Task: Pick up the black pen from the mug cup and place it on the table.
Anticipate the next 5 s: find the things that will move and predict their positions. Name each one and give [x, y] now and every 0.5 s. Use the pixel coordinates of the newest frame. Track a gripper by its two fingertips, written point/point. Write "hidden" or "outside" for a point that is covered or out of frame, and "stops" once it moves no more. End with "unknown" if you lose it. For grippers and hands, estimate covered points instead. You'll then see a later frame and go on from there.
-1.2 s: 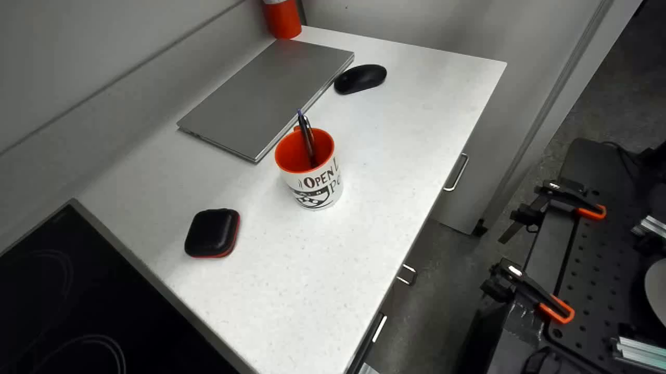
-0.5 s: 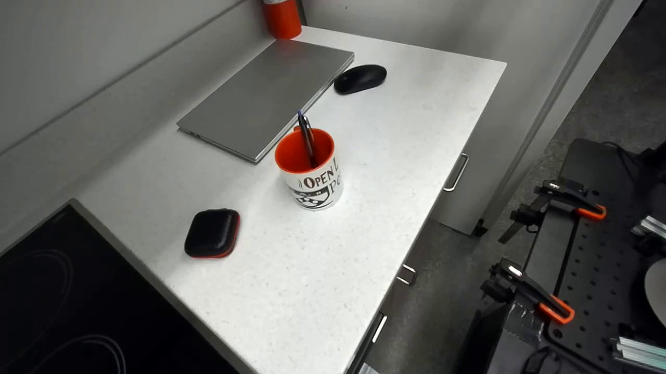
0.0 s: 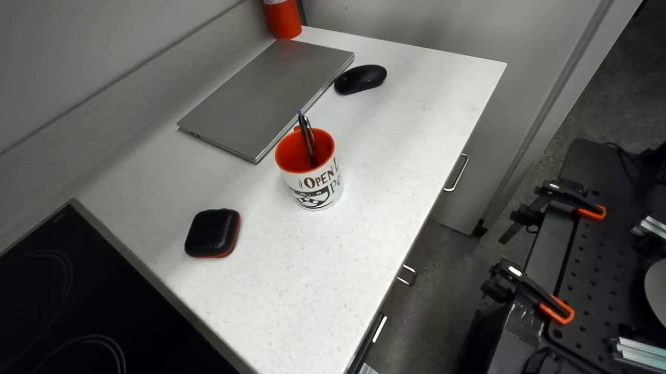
black pen: [311, 152] [311, 152] [311, 152] [311, 152] [311, 152] [311, 152] [311, 152] [311, 152] [311, 152] [310, 148] [308, 111]
gripper: outside outside/[384, 1] [411, 13]/[378, 19] [367, 64]/[331, 88] [344, 93]/[306, 125] [335, 107]/[294, 139] [332, 115]/[289, 144] [325, 111]/[281, 136] [312, 122]/[294, 131] [305, 120]/[299, 123] [301, 82]/[294, 84]

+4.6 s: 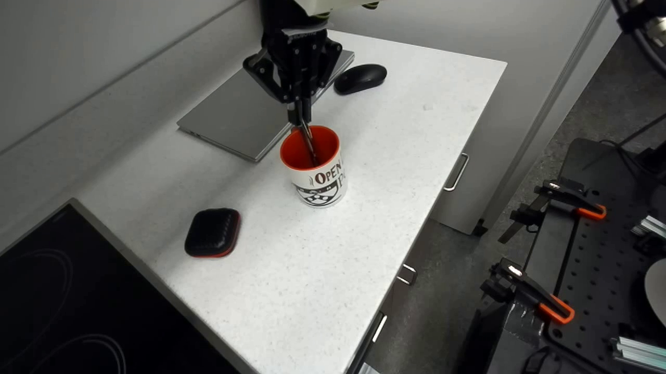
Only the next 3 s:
black pen: [310, 146] [307, 103] [336, 111] [367, 123] [388, 134] [381, 143] [375, 151]
gripper: [304, 119]/[298, 122] [301, 66]/[294, 68] [324, 19]/[317, 19] [369, 65]/[364, 68] [368, 111]/[364, 115] [364, 109]/[351, 121] [374, 86]/[342, 111]

